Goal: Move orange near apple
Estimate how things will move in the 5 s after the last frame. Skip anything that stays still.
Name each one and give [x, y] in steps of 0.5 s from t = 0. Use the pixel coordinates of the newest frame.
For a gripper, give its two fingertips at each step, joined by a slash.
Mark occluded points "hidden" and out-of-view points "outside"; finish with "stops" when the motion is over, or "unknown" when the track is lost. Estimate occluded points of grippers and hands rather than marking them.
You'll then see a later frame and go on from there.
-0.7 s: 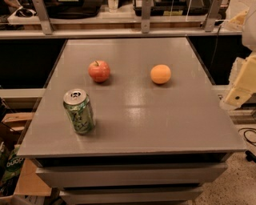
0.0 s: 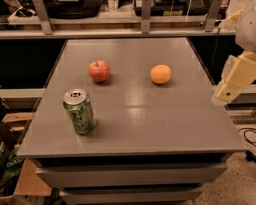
orange: [161, 74] [161, 74] [161, 74] [161, 74] [161, 74] [161, 74] [161, 74] [161, 74] [160, 75] [159, 75] [156, 70]
robot gripper: [215, 102]/[220, 26] [206, 99]/[212, 30] [197, 96]/[204, 35] [189, 94]/[197, 39] [186, 92]/[192, 42] [182, 92]/[186, 46] [175, 92]/[178, 48] [166, 91]/[168, 52] [160, 88]/[161, 61] [156, 84]/[156, 66] [154, 80]/[154, 62]

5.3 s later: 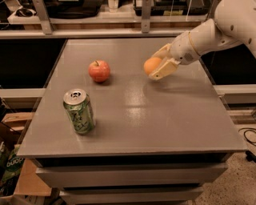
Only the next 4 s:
orange: [154, 67] [144, 63] [133, 63] [122, 65] [115, 68] [113, 71] [113, 72] stops
red apple: [99, 71] [99, 71] [99, 71] [98, 71] [96, 71] [94, 71] stops
robot gripper: [151, 77]/[151, 58] [142, 73]/[141, 55] [130, 73]/[130, 54] [120, 75]/[120, 56] [113, 78]/[113, 60] [111, 80]/[111, 62] [112, 83]/[112, 60] [114, 87]/[114, 56] [116, 90]/[116, 52]

